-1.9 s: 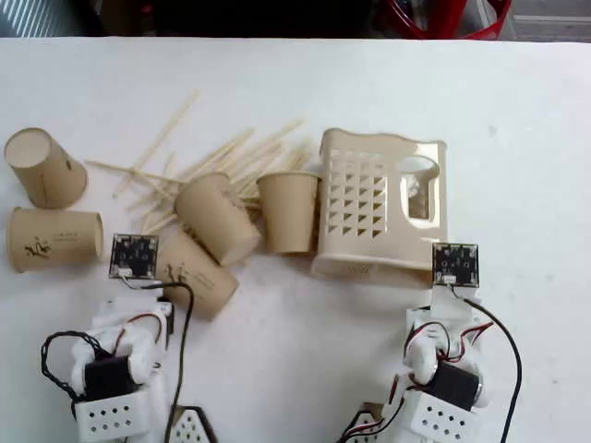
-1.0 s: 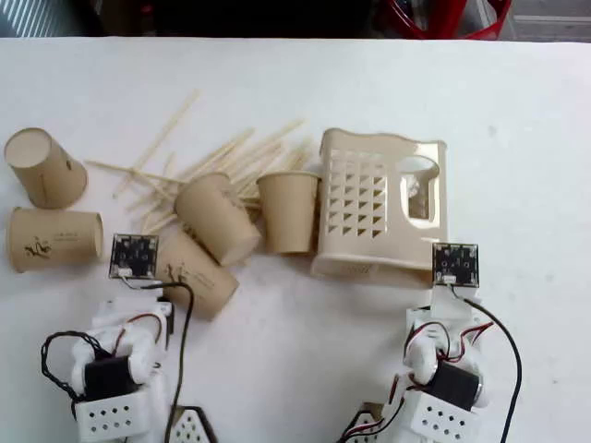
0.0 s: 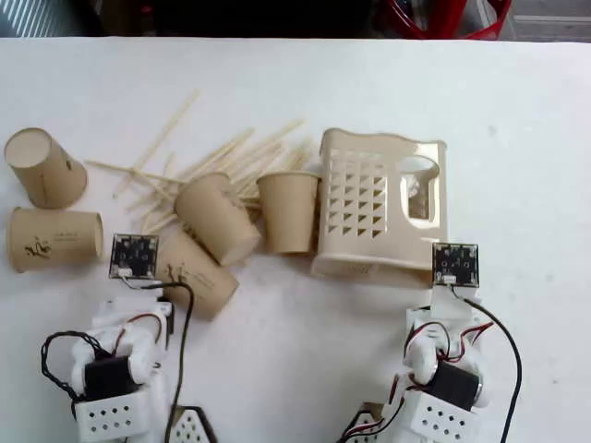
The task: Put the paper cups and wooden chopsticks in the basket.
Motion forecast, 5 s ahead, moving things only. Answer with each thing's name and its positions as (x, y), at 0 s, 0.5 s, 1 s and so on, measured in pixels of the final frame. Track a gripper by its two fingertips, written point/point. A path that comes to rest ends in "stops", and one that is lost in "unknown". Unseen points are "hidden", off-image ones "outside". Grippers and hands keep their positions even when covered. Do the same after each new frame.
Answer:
right gripper: (441, 275)/(452, 275) (441, 275)/(452, 275) (441, 275)/(452, 275) (441, 274)/(452, 273) (440, 272)/(452, 271) (443, 267)/(455, 266) (445, 261)/(457, 260) (446, 222)/(469, 218) (429, 187)/(466, 178) (418, 191)/(461, 180) (418, 195)/(457, 187)

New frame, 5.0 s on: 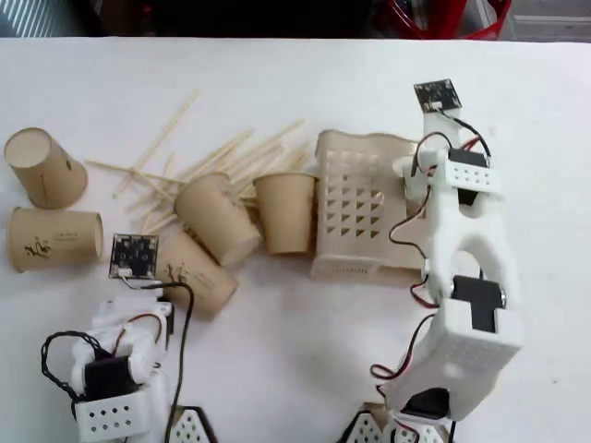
beige plastic basket: (379, 207) (404, 220) (440, 173) (434, 200) (427, 211) (419, 221) (401, 217) (400, 203) (412, 185) (424, 166) (425, 175)
right gripper: (418, 195)/(457, 187) (445, 194)/(463, 191) (505, 155)/(523, 160) (521, 152)/(540, 163) (506, 168)/(536, 180) (492, 184)/(532, 198) (478, 174)/(501, 182) (477, 157)/(490, 162) (485, 140)/(498, 145) (493, 124)/(506, 128) (487, 142)/(503, 149)

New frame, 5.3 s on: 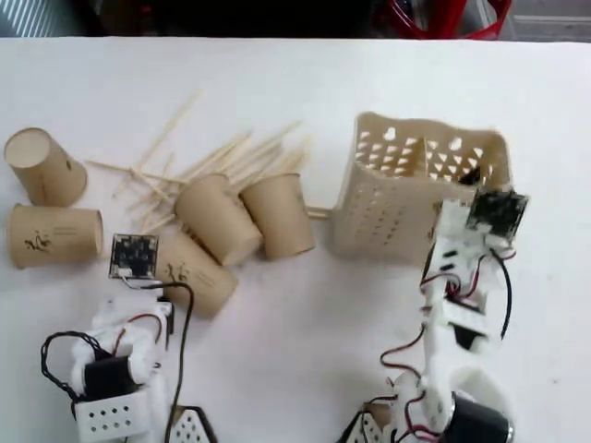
beige plastic basket: (421, 191) (416, 210) (411, 229) (406, 241) (402, 243) (400, 245) (402, 246) (393, 243) (391, 242) (391, 238) (393, 234)
brown paper cup: (279, 216) (279, 216) (279, 216) (279, 216) (279, 216) (285, 214) (300, 208) (298, 208) (297, 209) (300, 203) (303, 195)
brown paper cup: (217, 219) (217, 220) (216, 221) (216, 221) (217, 221) (224, 216) (241, 202) (240, 203) (240, 205) (241, 209) (242, 211)
brown paper cup: (191, 274) (191, 274) (191, 274) (192, 274) (192, 274) (194, 271) (195, 265) (164, 305) (143, 325) stops
pile of wooden chopsticks: (221, 180) (221, 180) (221, 180) (221, 180) (221, 180) (220, 182) (219, 187) (218, 189) stops
left gripper: (150, 269)/(139, 269) (150, 269)/(139, 269) (150, 269)/(139, 269) (150, 269)/(139, 268) (152, 269)/(140, 268) (151, 258)/(134, 253) (149, 228)/(118, 218) (220, 214)/(189, 192) (312, 201)/(280, 177) (319, 209)/(290, 189) (324, 210)/(301, 194)
right gripper: (478, 167)/(498, 177) (471, 189)/(503, 196) (463, 210)/(509, 216) (459, 223)/(508, 228) (460, 222)/(495, 231) (461, 222)/(488, 233) (462, 223)/(489, 234) (454, 217)/(484, 233) (452, 214)/(482, 231) (448, 216)/(480, 231) (441, 220)/(480, 229)

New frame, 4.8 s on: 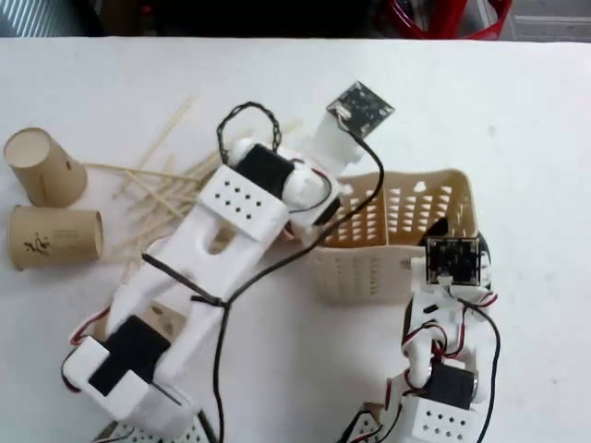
beige plastic basket: (392, 236) (395, 232) (384, 217) (391, 215) (393, 214) (395, 214) (377, 197) (344, 169) (365, 196) (377, 213) (376, 215)
brown paper cup: (301, 199) (307, 189) (317, 166) (318, 164) (320, 161) (322, 158) (303, 120) (270, 58) (226, 65) (208, 70) (207, 71)
brown paper cup: (241, 211) (243, 211) (244, 213) (244, 216) (245, 218) (246, 220) (246, 221) stops
left gripper: (323, 214)/(296, 196) (325, 203)/(307, 192) (316, 188)/(304, 184) (317, 186)/(306, 182) (319, 185)/(308, 181) (322, 184)/(310, 180) (305, 173)/(293, 169) (274, 155)/(263, 152) (297, 174)/(286, 169) (311, 185)/(300, 181) (315, 185)/(302, 180)
right gripper: (445, 218)/(479, 232) (435, 224)/(481, 225) (420, 236)/(465, 238) (434, 234)/(484, 242) (435, 242)/(482, 244) (436, 250)/(480, 246) (432, 251)/(470, 244) (425, 249)/(454, 240) (451, 222)/(485, 217) (439, 191)/(475, 182) (408, 181)/(444, 169)

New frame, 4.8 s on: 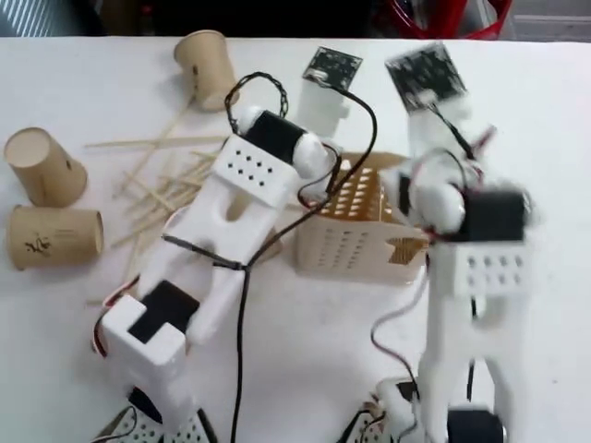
beige plastic basket: (377, 218) (375, 211) (372, 205) (370, 198) (384, 201) (394, 193) (395, 179) (392, 178) (391, 177) (387, 175) (394, 160)
left gripper: (316, 186)/(305, 183) (314, 184)/(298, 176) (311, 182)/(291, 170) (309, 179)/(284, 163) (167, 159)/(134, 150) (78, 161)/(43, 155) (76, 187)/(46, 181) (83, 198)/(55, 191) (85, 202)/(58, 196) stops
right gripper: (414, 183)/(450, 169) (400, 179)/(435, 168) (387, 175)/(421, 167) (374, 171)/(406, 166) (383, 176)/(405, 170) (392, 175)/(403, 165) (399, 166)/(404, 153) (400, 161)/(404, 148) (396, 159)/(400, 146) (392, 163)/(397, 150) (399, 150)/(399, 137)

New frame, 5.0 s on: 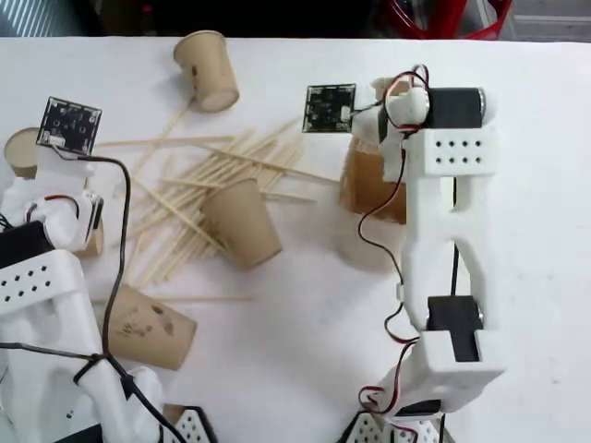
left gripper: (87, 204)/(59, 197) (91, 210)/(63, 203) (91, 211)/(64, 204) (91, 211)/(64, 204) (90, 208)/(63, 200) (79, 198)/(51, 191) (96, 197)/(70, 187) (175, 211)/(155, 189) (209, 191)/(190, 169) (221, 196)/(206, 174) (233, 201)/(221, 178)
right gripper: (399, 150)/(399, 137) (400, 155)/(403, 142) (399, 153)/(402, 138) (390, 161)/(399, 139) (384, 169)/(399, 146) (370, 179)/(390, 159) (376, 213)/(397, 194) (445, 269)/(472, 258) (463, 288)/(484, 285) stops

